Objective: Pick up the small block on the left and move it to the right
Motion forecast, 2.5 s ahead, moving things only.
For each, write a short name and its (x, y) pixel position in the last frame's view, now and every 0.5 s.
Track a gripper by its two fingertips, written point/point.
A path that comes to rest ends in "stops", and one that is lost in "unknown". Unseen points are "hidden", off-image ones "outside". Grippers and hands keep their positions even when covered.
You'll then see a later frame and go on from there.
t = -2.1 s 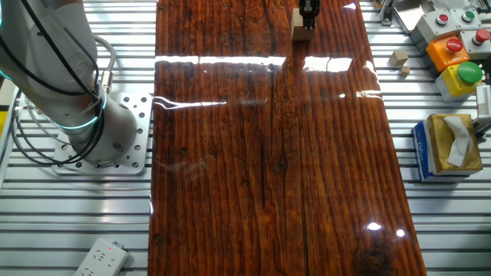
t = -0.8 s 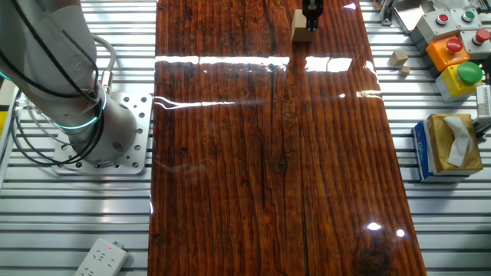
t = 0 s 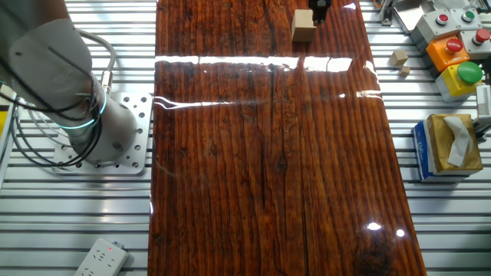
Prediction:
gripper: (318, 9)/(318, 26) (315, 15)/(315, 22) (310, 23)/(310, 23) (300, 25)/(300, 25) (289, 24)/(289, 24) (287, 23)/(287, 23)

